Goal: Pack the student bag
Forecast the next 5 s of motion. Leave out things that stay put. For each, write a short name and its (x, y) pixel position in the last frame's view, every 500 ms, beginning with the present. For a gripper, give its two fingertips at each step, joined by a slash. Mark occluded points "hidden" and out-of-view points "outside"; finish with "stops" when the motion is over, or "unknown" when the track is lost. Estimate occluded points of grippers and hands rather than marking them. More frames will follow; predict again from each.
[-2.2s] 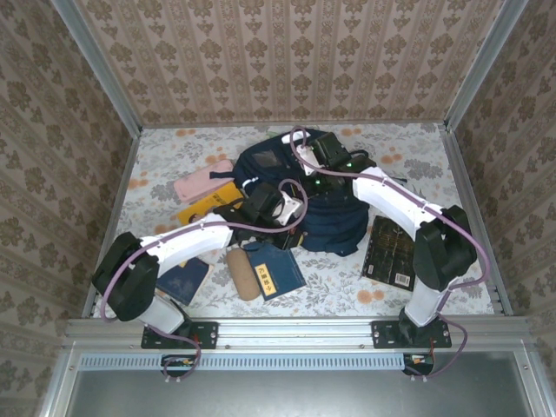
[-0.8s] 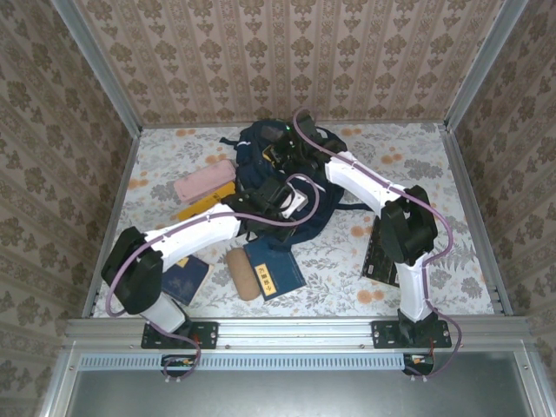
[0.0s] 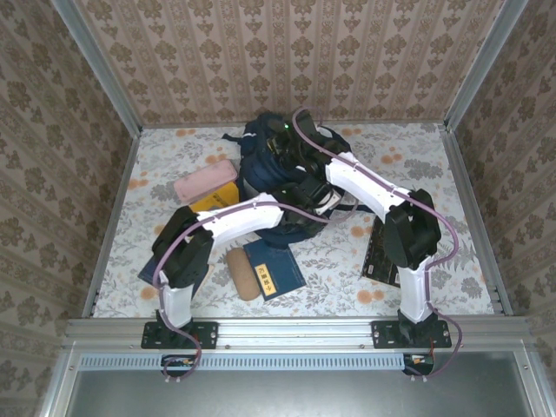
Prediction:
navy backpack: (290, 179) (294, 175) (294, 176) (294, 177) (294, 176) (293, 175) (292, 174) (287, 171) (284, 172) (280, 174) (276, 177)
yellow book: (214, 214) (214, 214) (214, 214) (214, 214) (214, 214) (214, 214) (214, 214) (213, 214) (208, 216) (202, 218) (199, 219)
pink pencil case: (205, 181) (205, 181) (205, 181) (205, 181) (205, 181) (205, 181) (205, 181) (203, 181) (200, 182) (197, 182) (192, 183)
robot's left gripper: (318, 222)/(318, 222) (340, 210)/(340, 210) (328, 226)/(339, 241) (316, 226)/(327, 244) (295, 186)/(313, 202) (308, 193)/(326, 210) (311, 193)/(322, 204) (315, 194)/(315, 194) (302, 172)/(302, 172) (297, 174)/(297, 174) (281, 169)/(281, 169)
robot's right gripper: (271, 145)/(272, 147) (276, 143)/(277, 145) (266, 124)/(275, 145) (298, 109)/(315, 130) (377, 152)/(391, 176) (381, 194)/(398, 214) (364, 209)/(380, 223) (358, 211)/(368, 217) (337, 211)/(346, 218) (323, 199)/(334, 206) (315, 214)/(325, 206)

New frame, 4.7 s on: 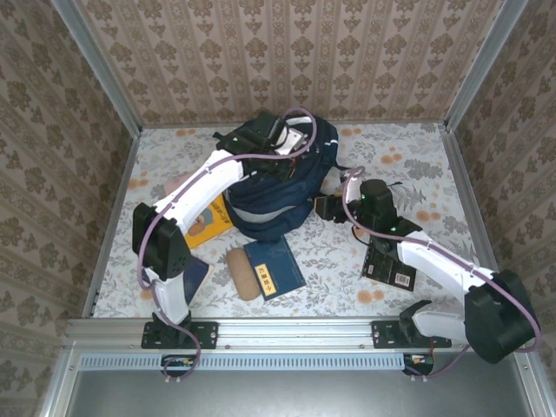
navy backpack: (278, 175) (275, 179) (275, 179) (275, 178) (274, 176) (274, 176) (275, 177) (279, 179) (284, 179) (295, 178) (295, 176)
robot's left gripper: (289, 170)/(289, 170) (279, 171)/(279, 171) (279, 173)/(279, 173) (279, 173)/(279, 173) (279, 171)/(279, 171) (280, 170)/(280, 170) (281, 171)/(281, 171) (284, 163)/(284, 163) (317, 141)/(317, 141) (321, 145)/(329, 149) (299, 165)/(315, 169)
robot's right gripper: (317, 200)/(332, 197) (308, 222)/(319, 212) (301, 219)/(310, 210) (305, 211)/(306, 211) (318, 205)/(319, 205) (325, 196)/(325, 196) (326, 184)/(326, 184) (328, 170)/(342, 167) (352, 165)/(369, 166) (364, 192)/(380, 196) (395, 221)/(420, 241)

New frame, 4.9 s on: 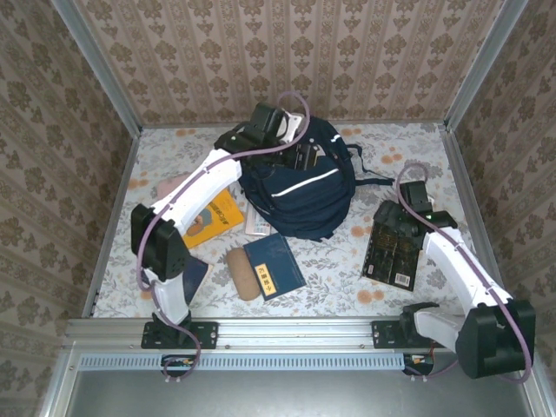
black book: (392, 253) (392, 253) (389, 252) (375, 248) (373, 247) (373, 246) (372, 245) (363, 238) (352, 230) (347, 226) (337, 214)
robot's left gripper: (298, 156)/(313, 159) (347, 209)/(362, 211) (361, 226)/(378, 222) (363, 225)/(378, 219) (361, 227)/(375, 221) (366, 226)/(375, 219) (367, 219)/(367, 219) (363, 215)/(363, 215) (344, 201)/(344, 201) (334, 198)/(334, 198) (316, 198)/(326, 192)
robot's right gripper: (384, 215)/(410, 231) (411, 240)/(428, 267) (403, 232)/(418, 257) (385, 230)/(398, 254) (384, 232)/(397, 255) (384, 232)/(398, 255) (388, 232)/(402, 255) (396, 223)/(411, 246) (378, 215)/(386, 233) (351, 220)/(359, 231) (362, 229)/(364, 231)

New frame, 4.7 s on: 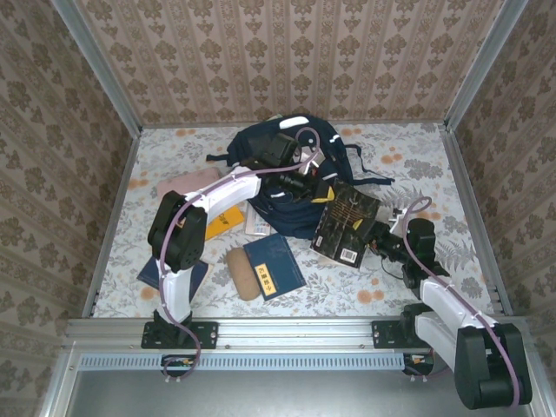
black book: (346, 225) (331, 207) (316, 190) (303, 175) (300, 175) (297, 175) (294, 164) (290, 146) (289, 136) (348, 160) (387, 179)
robot's left gripper: (332, 198)/(332, 198) (305, 192)/(317, 185) (306, 182)/(318, 174) (288, 164)/(295, 157) (289, 164)/(293, 154) (285, 155)/(285, 153) (267, 139)/(267, 137) (264, 127)/(263, 125) (268, 128)/(267, 126) (279, 130)/(297, 126) (295, 181)/(311, 184)
robot's right gripper: (353, 224)/(357, 230) (370, 225)/(372, 227) (334, 193)/(336, 195) (315, 170)/(316, 171) (313, 166)/(313, 167) (315, 171)/(316, 172) (310, 161)/(313, 171) (309, 156)/(309, 167) (307, 156)/(307, 156) (357, 172)/(359, 174) (390, 196)/(393, 198)

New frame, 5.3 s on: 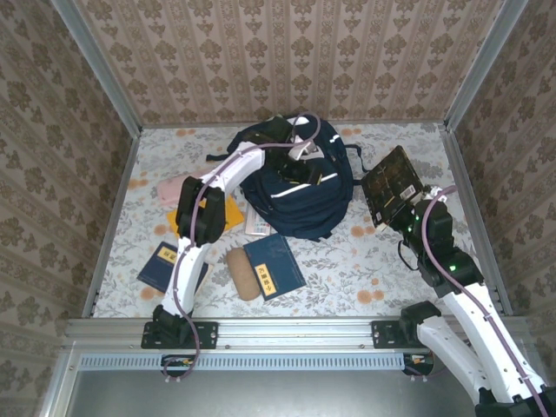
navy backpack: (294, 175) (294, 175) (294, 175) (296, 173) (294, 165) (298, 163) (303, 163) (315, 167) (328, 172) (330, 175) (333, 177)
black book: (392, 186) (390, 190) (389, 191) (384, 190) (361, 181) (333, 169) (321, 160) hidden hidden hidden hidden
robot's left gripper: (306, 182)/(319, 183) (307, 190)/(319, 191) (309, 189)/(313, 190) (310, 164)/(310, 164) (299, 116)/(299, 116) (306, 112)/(306, 112) (308, 110)/(308, 110) (323, 119)/(323, 119) (336, 128)/(336, 128) (339, 131)/(339, 131) (346, 136)/(346, 136)
robot's right gripper: (393, 200)/(397, 203) (392, 203)/(395, 206) (391, 203)/(395, 206) (390, 205)/(393, 207) (367, 190)/(369, 193) (327, 180)/(328, 183) (312, 163)/(314, 166) (306, 156)/(307, 159) (334, 151)/(335, 154) (349, 157)/(358, 175) (396, 171)/(411, 190)

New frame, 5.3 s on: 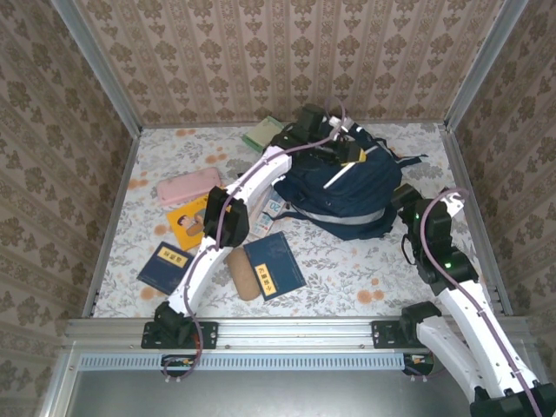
yellow book: (205, 217) (205, 217) (205, 217) (206, 215) (207, 214) (207, 214) (212, 210) (220, 205) (229, 200) (231, 199) (227, 191)
pink pencil case: (189, 186) (189, 186) (189, 186) (189, 185) (190, 183) (190, 182) (191, 180) (193, 175) (194, 171) stops
robot's left gripper: (360, 160)/(364, 158) (270, 143)/(288, 139) (175, 227)/(187, 206) (173, 223)/(183, 203) (186, 211)/(197, 193) (187, 211)/(198, 194) (191, 211)/(204, 193) (194, 229)/(205, 207) (215, 224)/(219, 203) (220, 209)/(220, 205) (207, 195)/(207, 192)
robot's right gripper: (405, 188)/(422, 207) (336, 200)/(361, 202) (236, 203)/(257, 199) (221, 204)/(241, 201) (224, 205)/(240, 203) (223, 205)/(234, 205) (228, 202)/(229, 203) (243, 187)/(244, 188) (251, 196)/(252, 197) (255, 198)/(256, 200) (263, 171)/(281, 189)

